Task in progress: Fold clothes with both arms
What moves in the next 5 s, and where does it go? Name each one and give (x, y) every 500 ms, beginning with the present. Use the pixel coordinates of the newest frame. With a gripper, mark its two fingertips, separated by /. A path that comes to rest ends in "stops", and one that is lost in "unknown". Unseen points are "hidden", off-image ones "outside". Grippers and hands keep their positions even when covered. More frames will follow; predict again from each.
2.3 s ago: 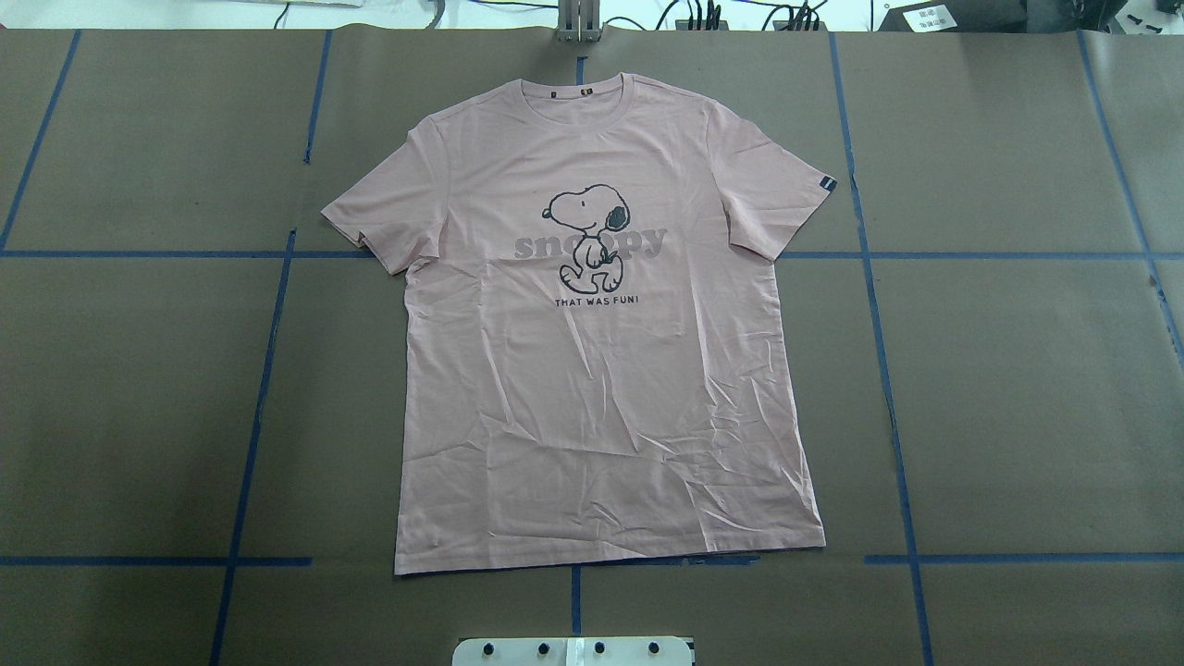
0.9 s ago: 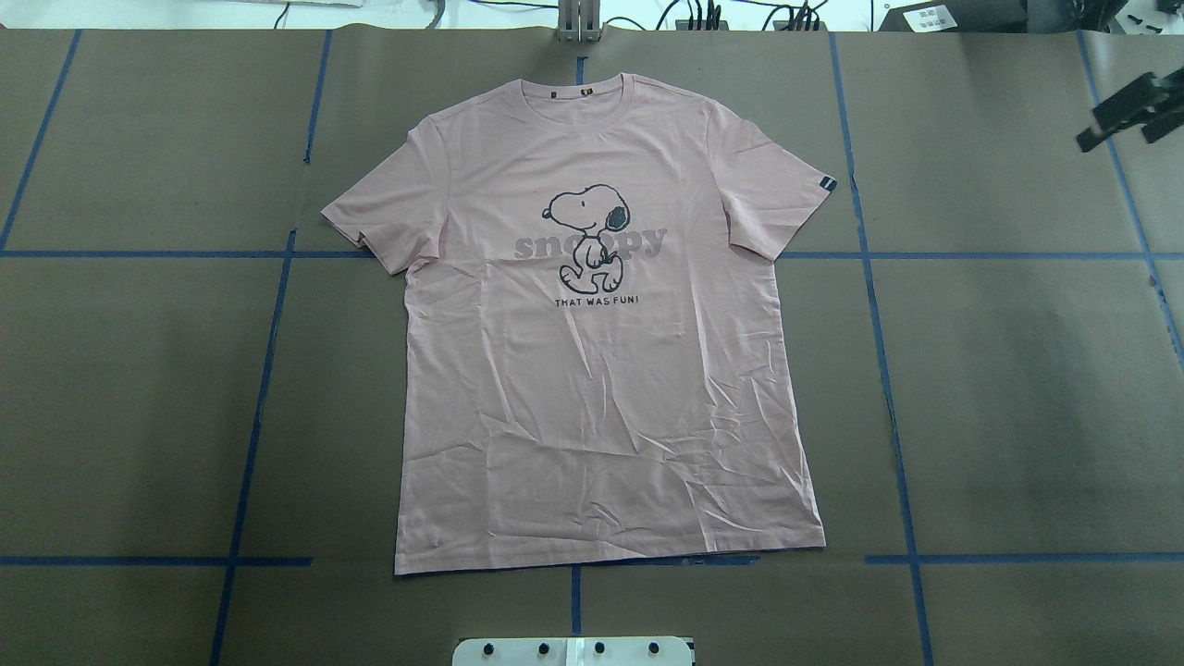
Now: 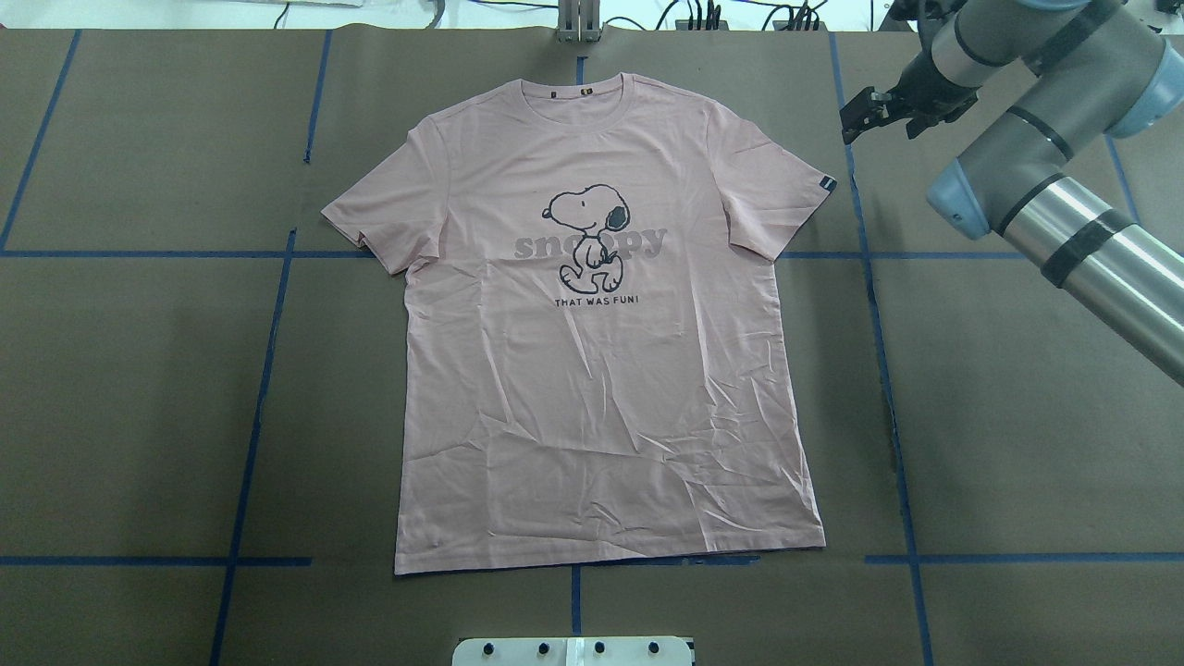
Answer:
robot's left gripper: outside outside outside outside outside outside outside outside outside outside/(1, 98) (135, 117)/(201, 117)
robot's right gripper: (844, 140)/(902, 134) (804, 163)/(861, 158) (800, 179)/(855, 172) (803, 183)/(852, 177) (819, 181)/(827, 180) (798, 159)/(799, 159) (725, 155)/(726, 155) (673, 139)/(674, 139) (653, 141)/(672, 139) (613, 157)/(676, 161) (676, 188)/(749, 193)

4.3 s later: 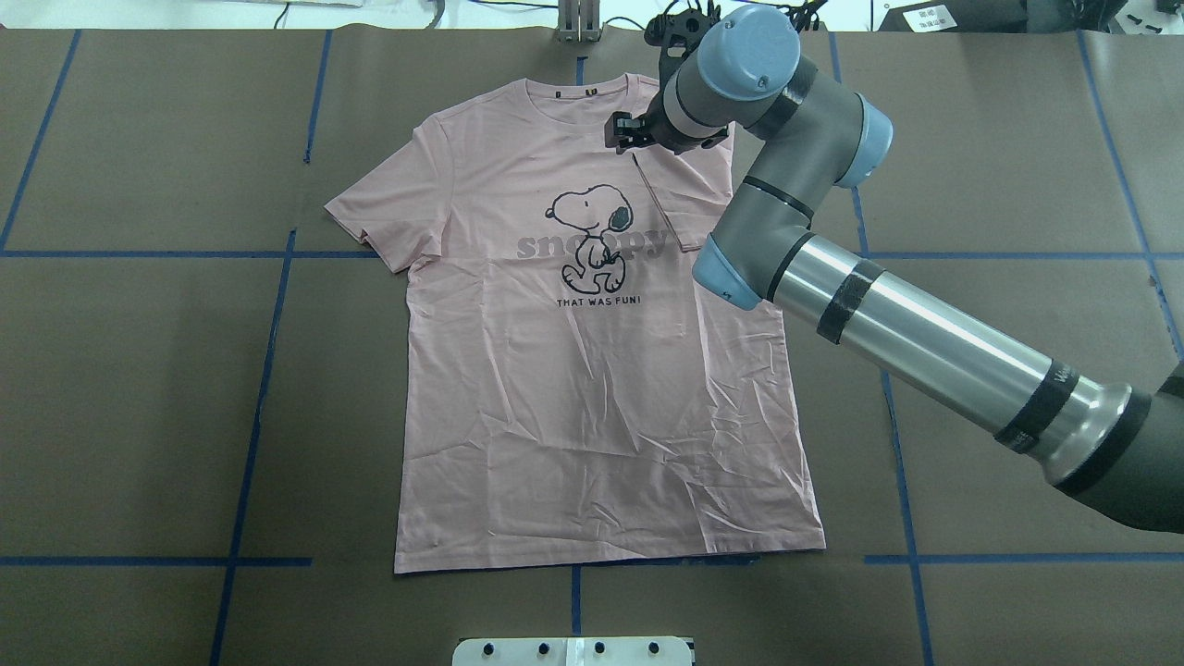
robot's left gripper: outside (76, 103)/(143, 107) (236, 152)/(299, 150) (300, 192)/(362, 189) (304, 204)/(362, 201) (311, 211)/(364, 209) (323, 212)/(356, 211) (348, 205)/(349, 205) (415, 185)/(415, 185) (503, 156)/(504, 156) (514, 167)/(534, 159)
robot's right gripper: (621, 149)/(673, 149) (639, 179)/(710, 186) (768, 198)/(842, 195) (822, 206)/(895, 199) (823, 207)/(896, 199) (821, 205)/(895, 198) (821, 206)/(894, 198) (819, 205)/(892, 198) (821, 205)/(893, 198) stops

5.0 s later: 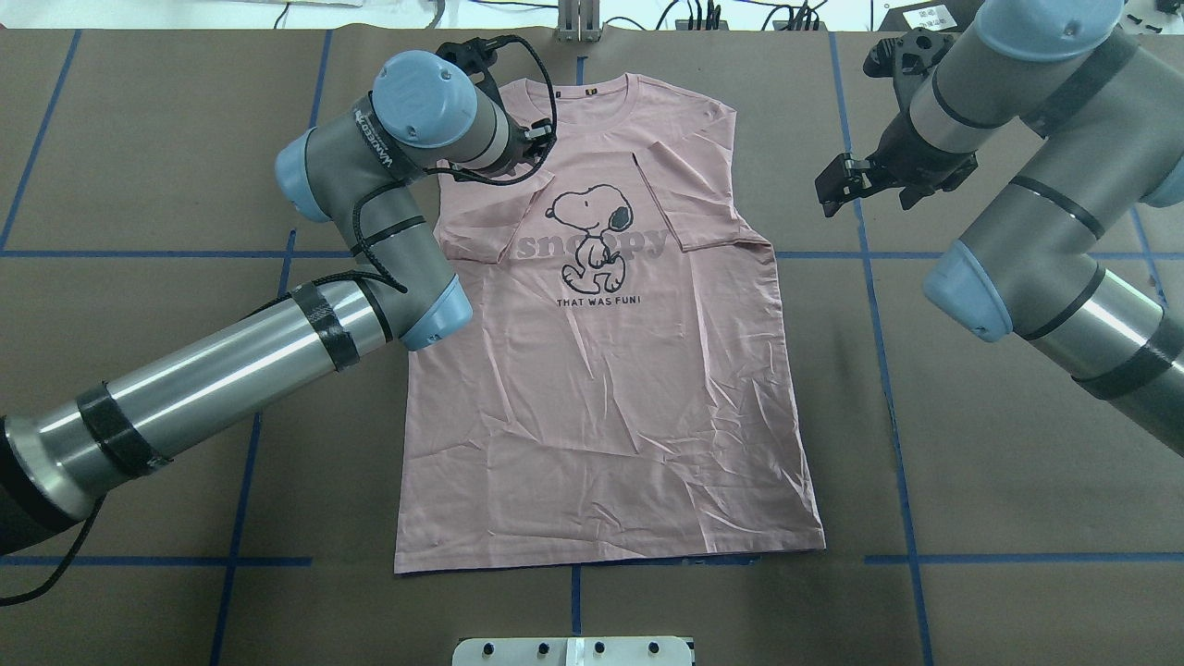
robot's left gripper: (514, 167)/(534, 159) (495, 184)/(554, 161) (441, 245)/(506, 223) (363, 305)/(436, 295) (334, 325)/(409, 317) (344, 335)/(419, 326) (355, 335)/(430, 326) (358, 335)/(433, 326) (364, 333)/(439, 324) stops
robot's right gripper: (828, 211)/(898, 204) (827, 210)/(898, 206) (833, 271)/(905, 279) (806, 363)/(878, 377) (762, 458)/(834, 469) (761, 492)/(832, 499) (772, 505)/(843, 513) (776, 514)/(847, 521) (788, 520)/(829, 524) (804, 522)/(820, 523) (806, 521)/(807, 521)

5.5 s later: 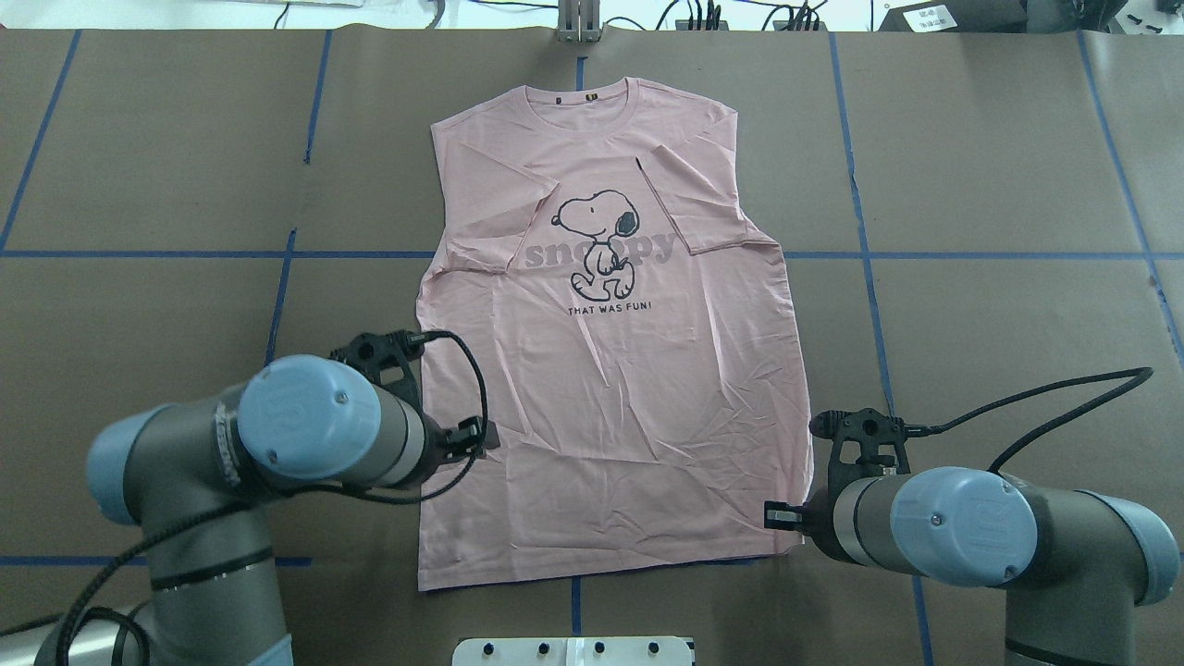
pink Snoopy T-shirt: (605, 342) (603, 342) (603, 342) (603, 342) (603, 342) (603, 342) (603, 342) (603, 342) (601, 347) (595, 358) (582, 401)
robot's left gripper: (406, 465)/(479, 443) (410, 571)/(483, 543) (404, 580)/(477, 553) (397, 581)/(468, 555) (398, 582)/(470, 556) (397, 582)/(467, 557) (406, 579)/(459, 560) (438, 569)/(439, 568) (440, 564)/(441, 563) (409, 567)/(410, 566) (377, 654)/(379, 653)
robot's right gripper: (793, 518)/(794, 518) (785, 516)/(786, 516) (782, 515)/(784, 515) (783, 514)/(784, 514) (783, 513)/(784, 513) (783, 512)/(784, 512) (782, 512)/(783, 512) (782, 512)/(783, 512) (779, 513)/(781, 513) (776, 523)/(777, 523) (787, 558)/(788, 558)

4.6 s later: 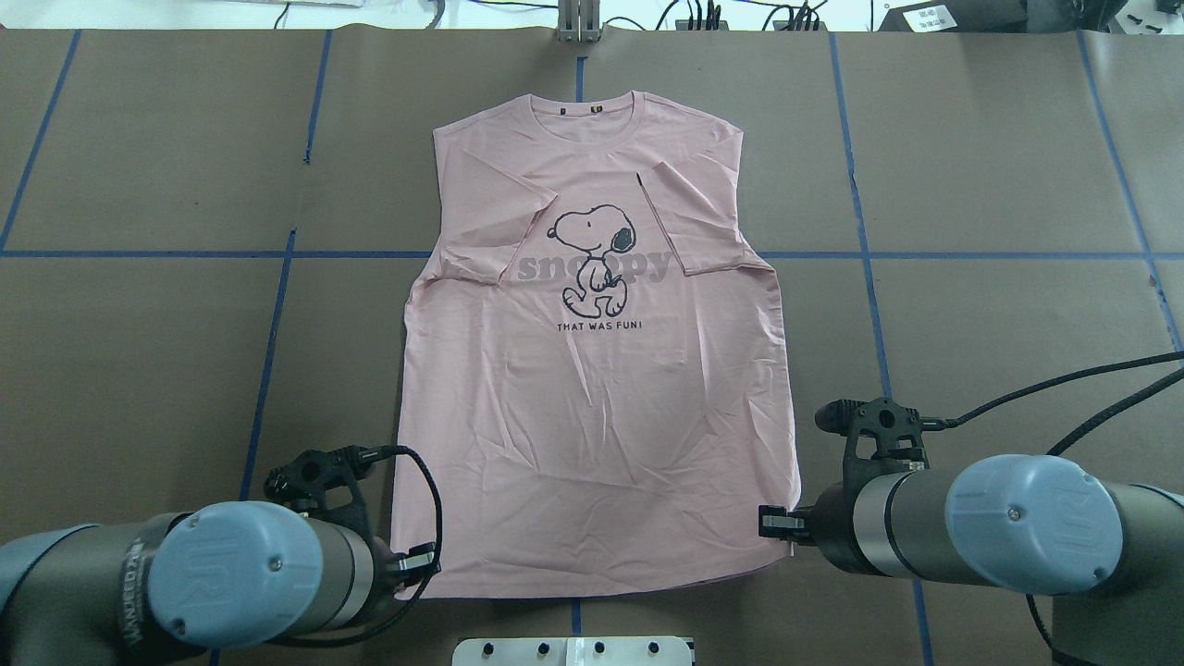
pink Snoopy T-shirt: (594, 361) (579, 411) (572, 403) (571, 356) (570, 312) (570, 286) (573, 273) stops
robot's left gripper: (401, 578)/(403, 578) outside (361, 627)/(363, 627) (347, 482)/(348, 481) (344, 362)/(345, 362) (347, 247)/(348, 246) (367, 213)/(369, 213) (373, 205)/(374, 205) (362, 182)/(363, 182) (363, 179)/(365, 179) (375, 179)/(376, 179)
robot's right gripper: (777, 527)/(778, 527) (791, 568)/(792, 568) (791, 553)/(792, 553) (773, 413)/(774, 413) (752, 269)/(754, 269) (749, 180)/(750, 180) (717, 136)/(718, 136) (704, 128)/(705, 128) (700, 128)/(701, 127) (699, 129)/(700, 129) (692, 145)/(694, 145)

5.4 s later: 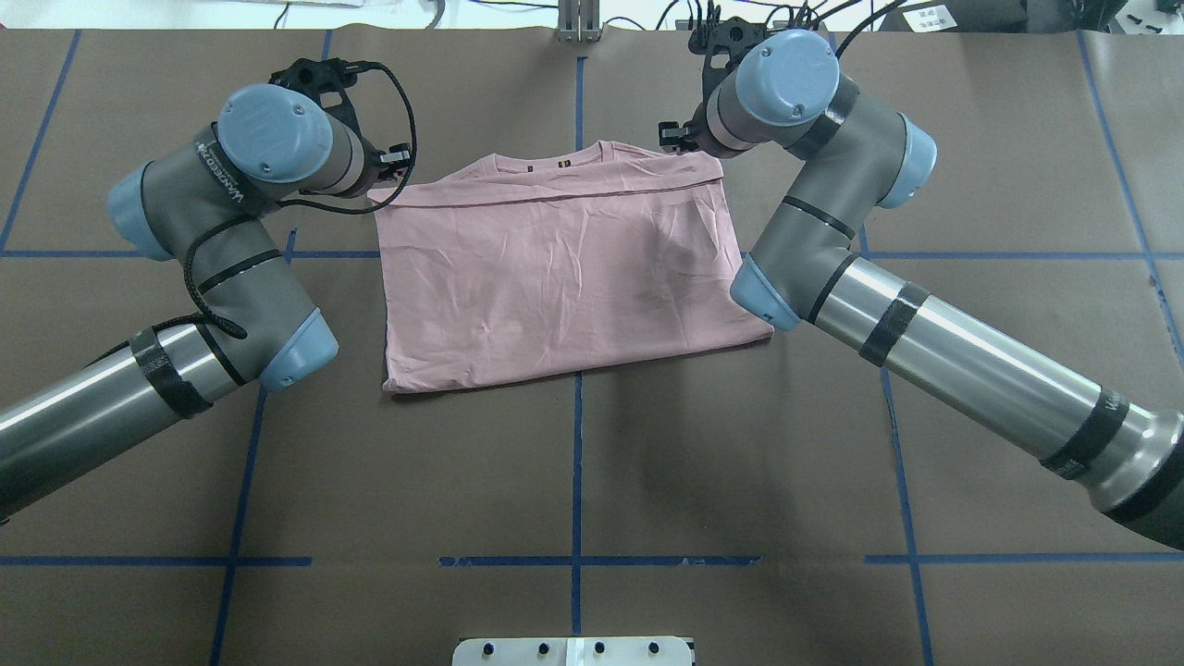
pink Snoopy T-shirt: (568, 270) (568, 270) (568, 270) (568, 270) (568, 270) (568, 270) (569, 273) (622, 327) (675, 382) (725, 433) (725, 435)
robot's left gripper: (364, 182)/(390, 175) (349, 179)/(414, 163) (362, 185)/(428, 164) (374, 200)/(439, 179) (378, 205)/(443, 184) (379, 207)/(443, 186) (380, 209)/(444, 188) (385, 210)/(449, 188) (401, 230)/(466, 208) (410, 249)/(475, 228) (445, 368)/(515, 346)
robot's right gripper: (681, 148)/(708, 147) (689, 184)/(752, 184) (732, 271)/(797, 278) (733, 318)/(798, 325) (730, 323)/(791, 329) (747, 328)/(770, 330) (759, 328)/(761, 328) (826, 386)/(828, 386) (875, 567)/(877, 567) (839, 639)/(871, 639) (794, 526)/(870, 535)

